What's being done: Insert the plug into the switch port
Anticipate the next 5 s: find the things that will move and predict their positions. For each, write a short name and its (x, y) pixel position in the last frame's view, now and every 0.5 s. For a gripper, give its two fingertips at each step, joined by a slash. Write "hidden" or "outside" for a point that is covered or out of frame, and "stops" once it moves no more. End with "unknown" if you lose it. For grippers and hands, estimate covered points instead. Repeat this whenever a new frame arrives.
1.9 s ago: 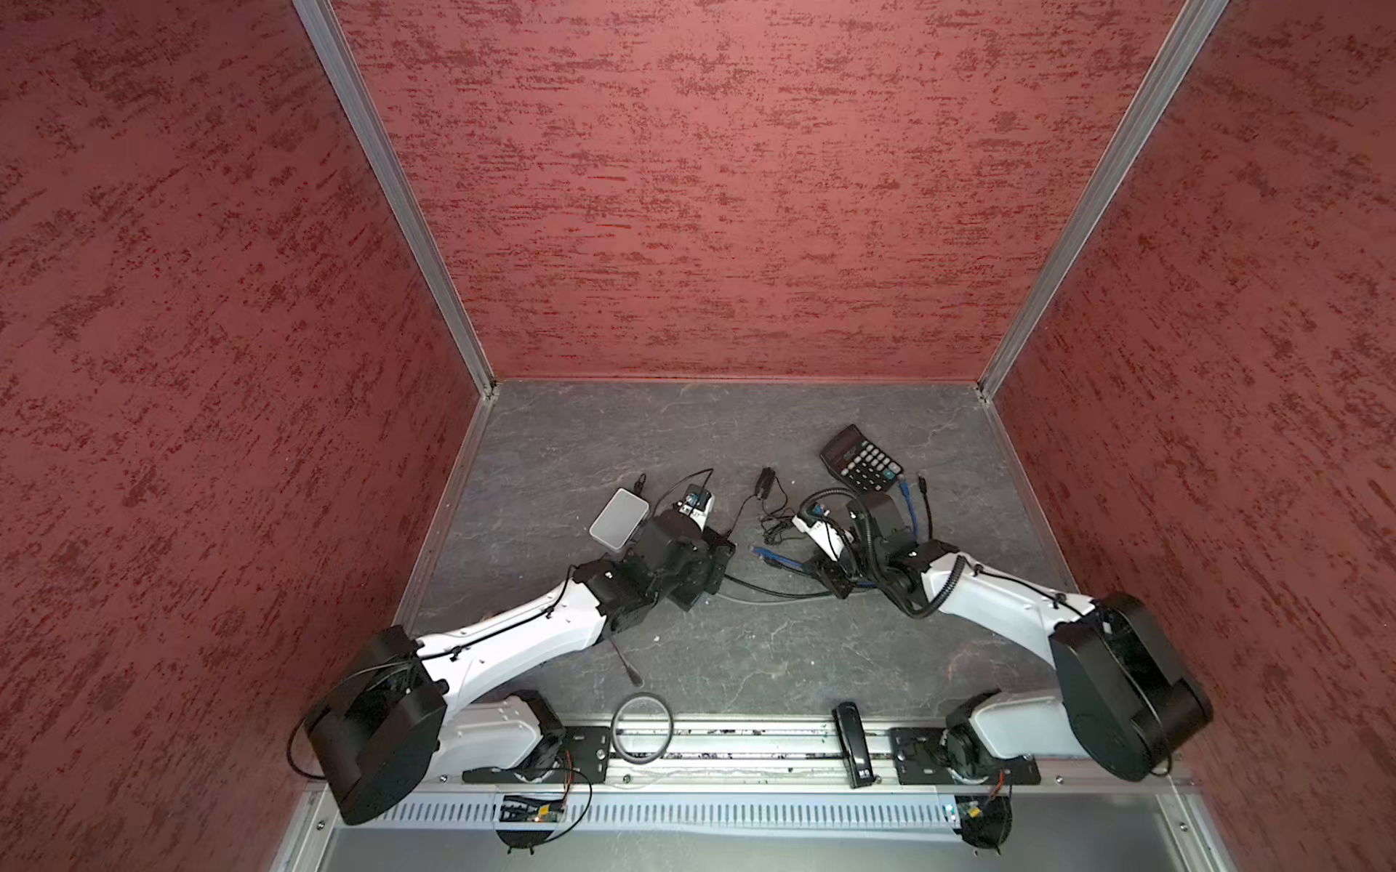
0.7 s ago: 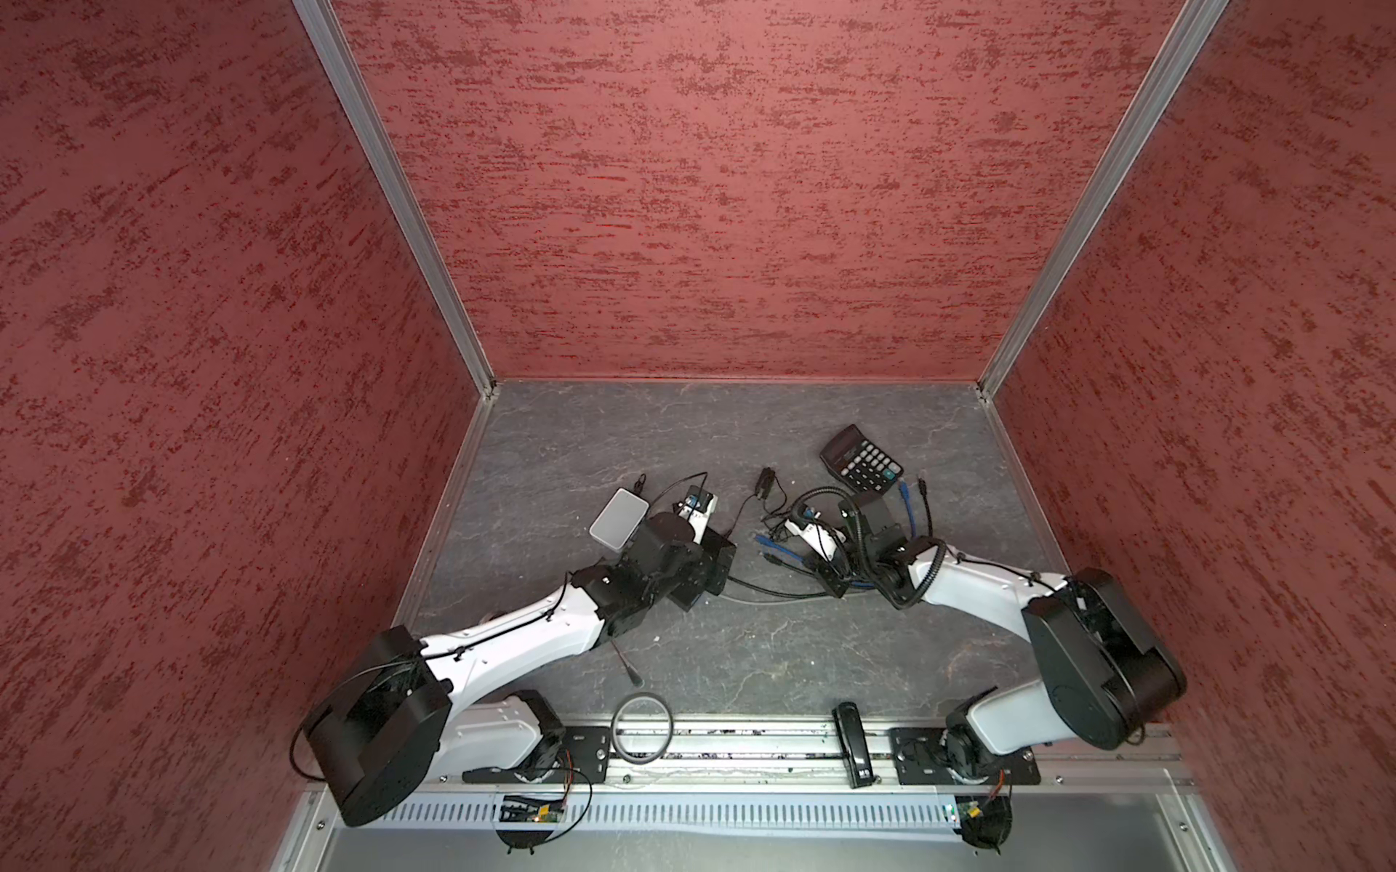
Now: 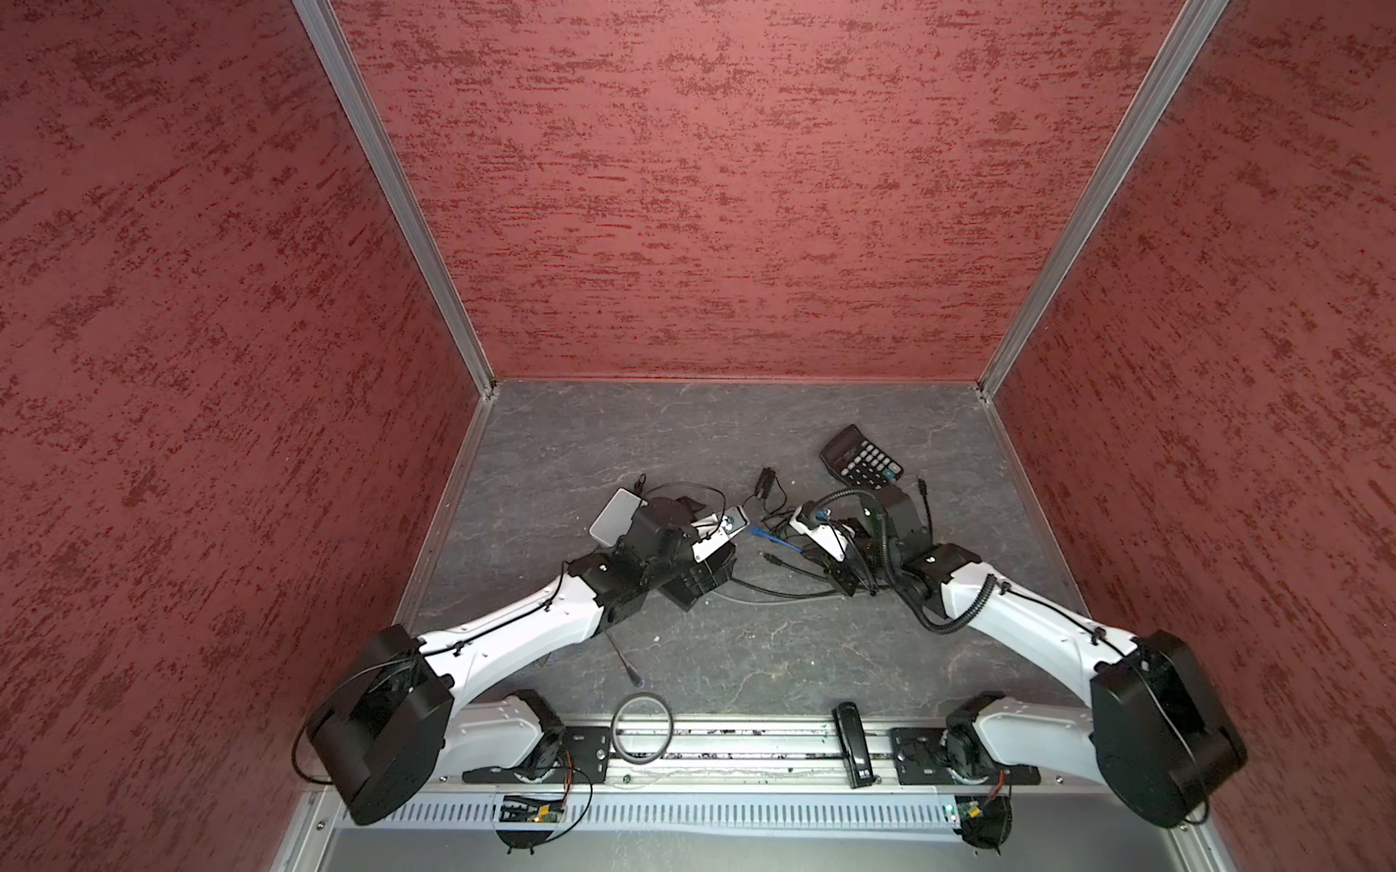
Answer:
robot's left gripper: (705, 508)/(732, 558) (730, 520)/(740, 570) (744, 528)/(747, 556) (745, 536)/(745, 545) (754, 546)/(755, 555) (757, 560)/(757, 569) stops
robot's right gripper: (803, 554)/(804, 551) (802, 557)/(803, 555) (800, 559)/(801, 556) (800, 559)/(801, 556) (789, 574)/(794, 556) (774, 574)/(778, 556) (768, 573)/(771, 558) stops

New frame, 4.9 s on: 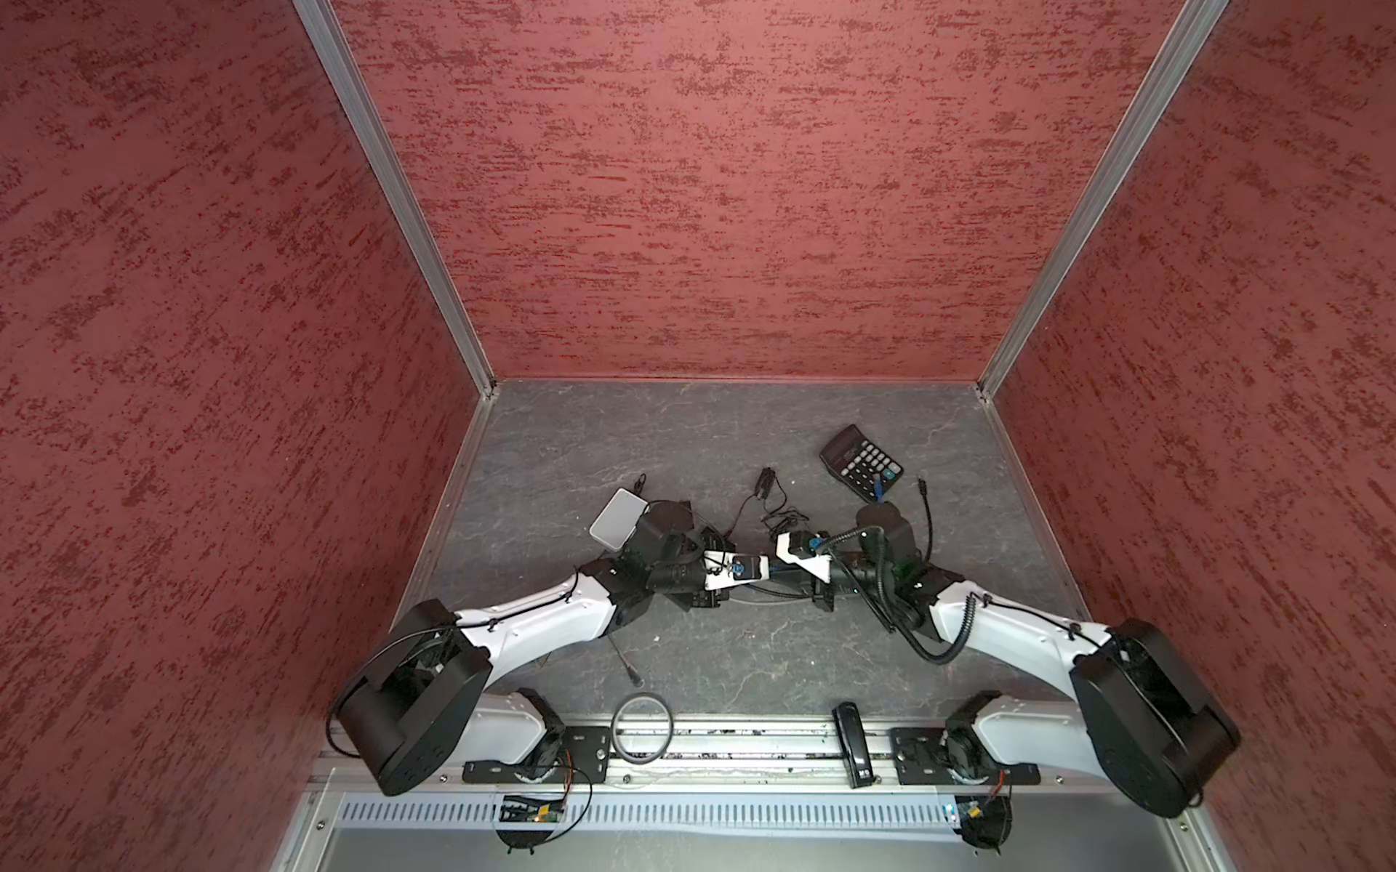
robot's left gripper: (755, 565)/(755, 572) (754, 561)/(755, 571) (729, 524)/(740, 552) (706, 520)/(727, 534) (694, 539)/(717, 547) stops
robot's right gripper: (763, 576)/(765, 564) (763, 573)/(764, 565) (762, 563)/(763, 557) (753, 590)/(756, 583) (741, 592)/(744, 586) (738, 581)/(741, 575) stops

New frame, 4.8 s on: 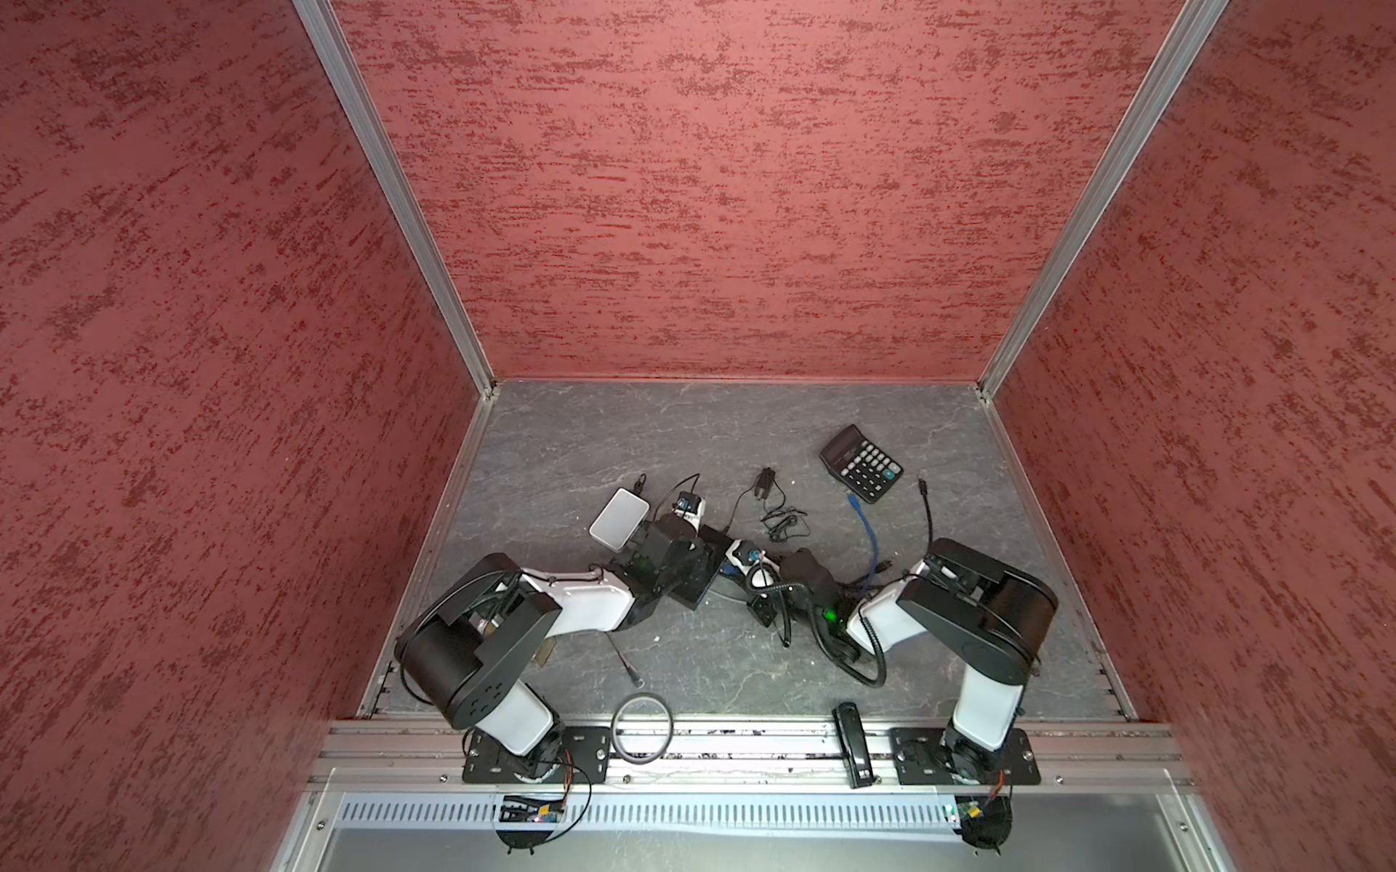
robot's right gripper: (731, 576)/(735, 571) (732, 576)/(735, 571) (733, 573)/(736, 568) (724, 573)/(730, 563) (726, 569)/(741, 547) (756, 539)/(769, 524) (789, 553)/(797, 540) (794, 583)/(800, 570) (796, 576)/(801, 563) (795, 569)/(801, 557) (795, 563)/(795, 561)

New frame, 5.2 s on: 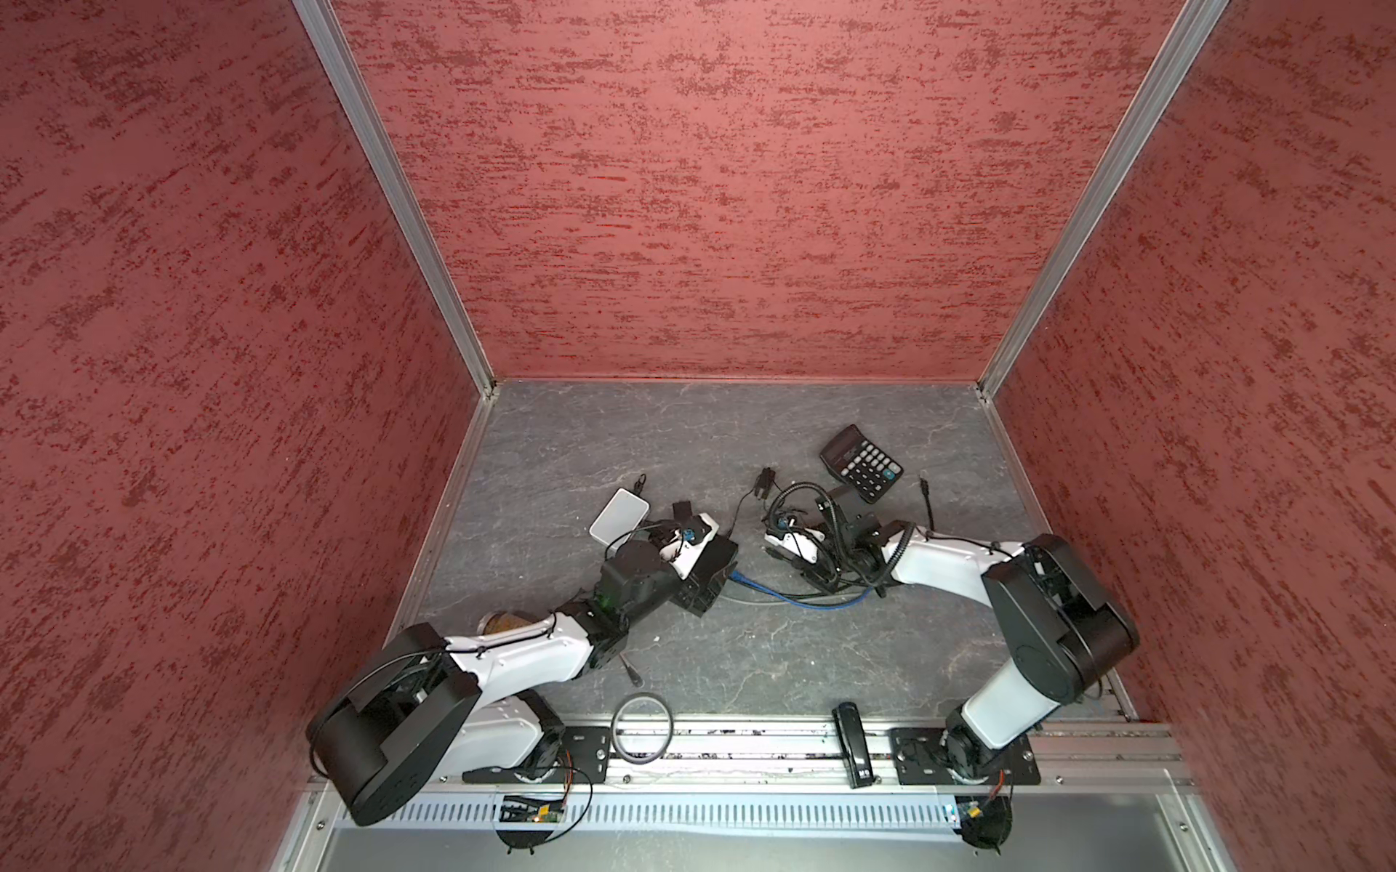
blue ethernet cable: (831, 573) (838, 579) (844, 587) (848, 595) stops
robot's left gripper: (694, 523)/(733, 562) (712, 514)/(741, 564) (731, 519)/(740, 561) (755, 526)/(757, 548) (766, 526)/(765, 548) (770, 535)/(768, 544) (769, 539)/(768, 545) (764, 551)/(763, 557) (753, 564)/(754, 570) stops
robot's right gripper: (795, 565)/(796, 563) (797, 557)/(798, 555) (797, 560)/(798, 558) (797, 560)/(797, 558) (797, 563)/(797, 561) (798, 562)/(798, 560) (798, 559)/(798, 557) (794, 561)/(796, 548) (794, 568)/(800, 540) (786, 572)/(792, 541) (771, 581)/(774, 555)

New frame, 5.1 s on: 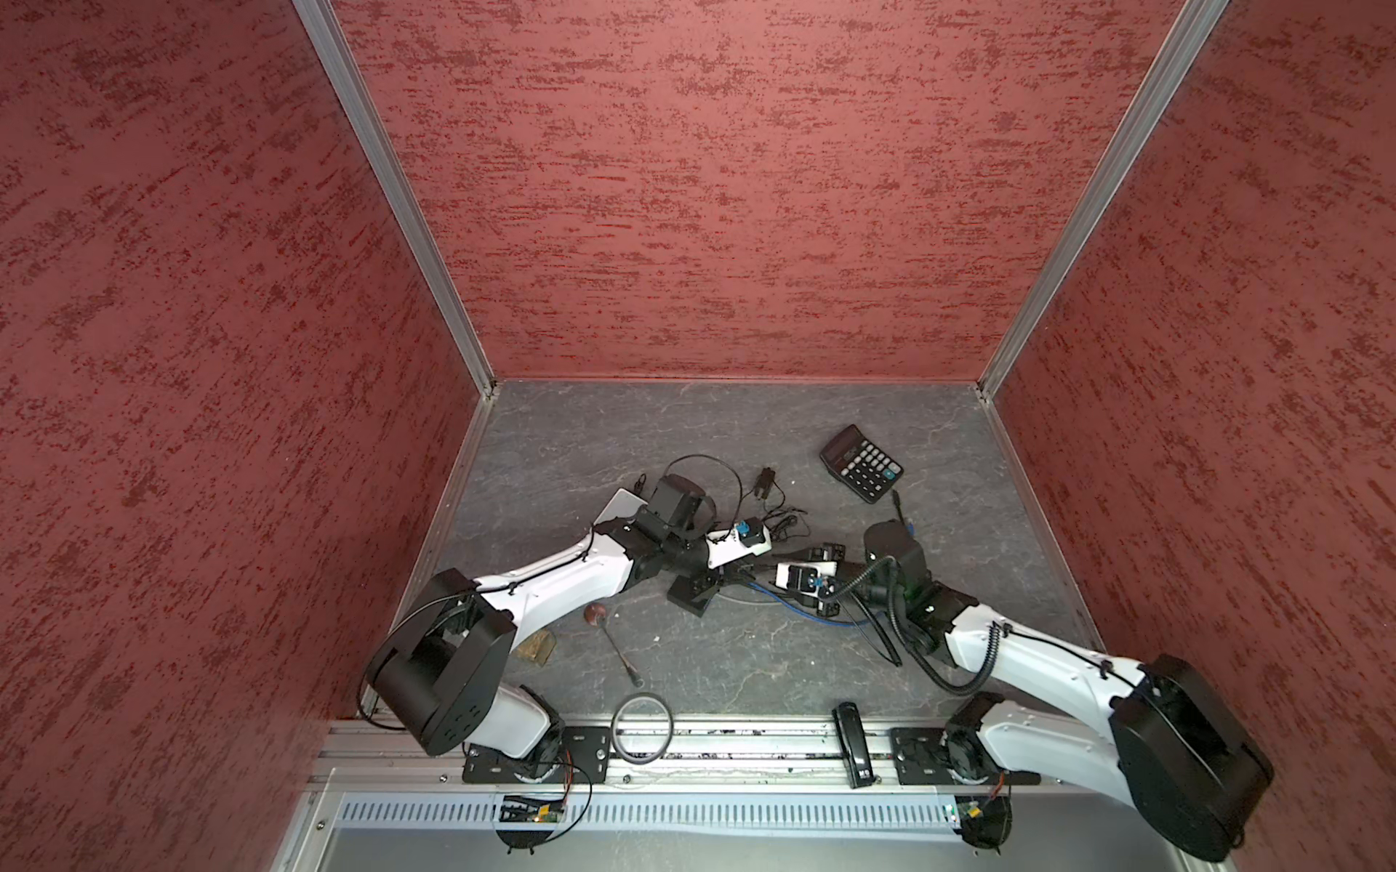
robot's left gripper: (751, 573)/(752, 579) (750, 584)/(750, 590) (754, 577)/(754, 584) (727, 546)/(735, 569) (691, 555)/(707, 562) (695, 562)/(712, 565) (682, 551)/(700, 554) (684, 566)/(702, 568) (690, 559)/(708, 561) (693, 557)/(711, 559) (698, 551)/(715, 552)
robot's right gripper: (770, 581)/(773, 557) (764, 591)/(765, 570) (758, 585)/(758, 576) (759, 580)/(760, 573) (741, 605)/(743, 599) (734, 605)/(736, 599) (733, 599)/(735, 593) (729, 596)/(731, 591) (731, 593)/(734, 587) stops

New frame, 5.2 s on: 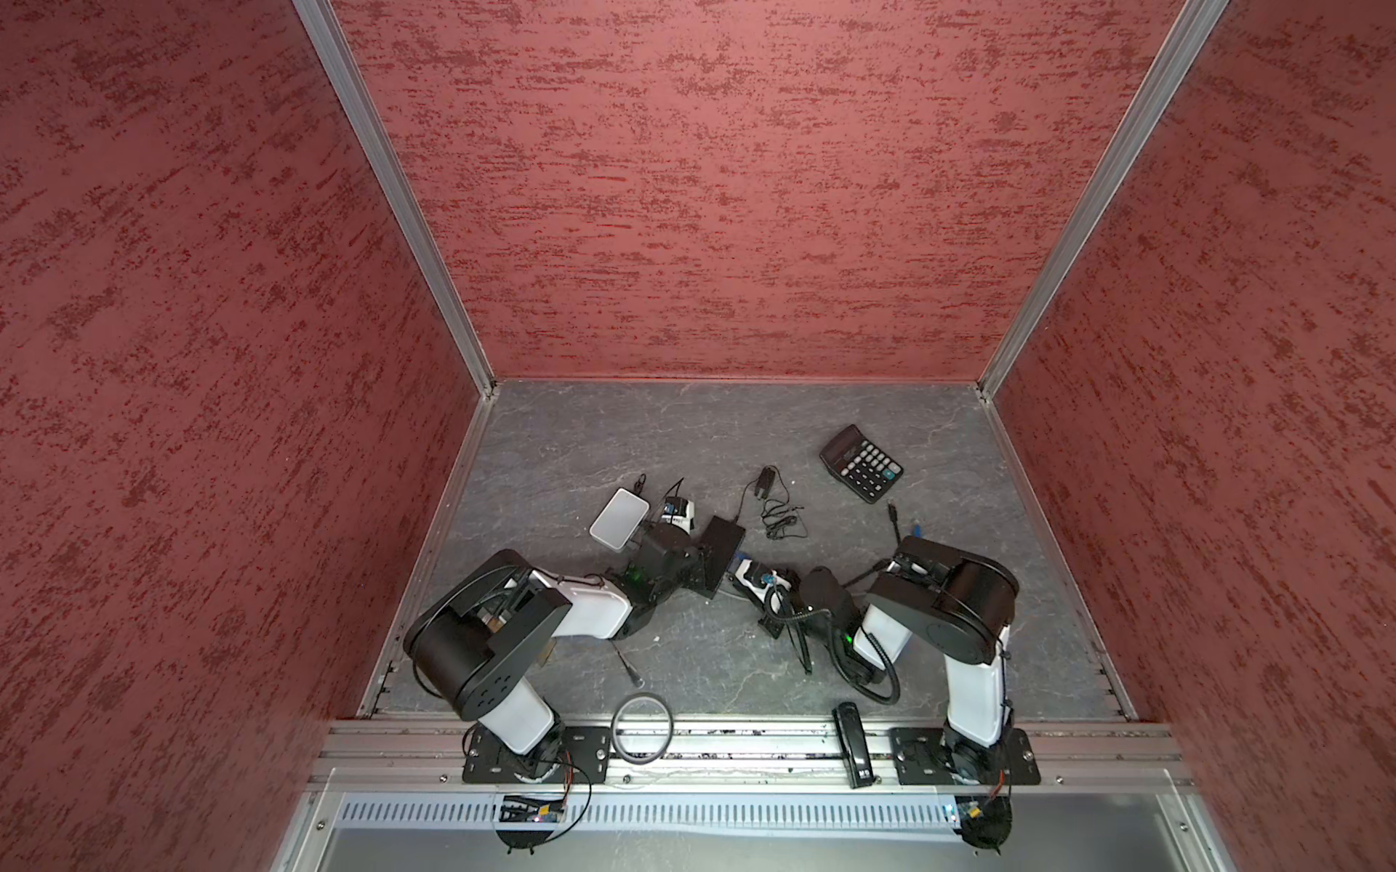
robot's right gripper: (735, 585)/(738, 579) (734, 586)/(737, 581) (741, 593)/(744, 587) (746, 598)/(749, 592) (747, 596)/(750, 590) (751, 589)/(755, 584) (749, 587)/(752, 582) (753, 586)/(757, 581) (764, 592)/(768, 587) (761, 594)/(764, 589) (742, 590)/(745, 584)

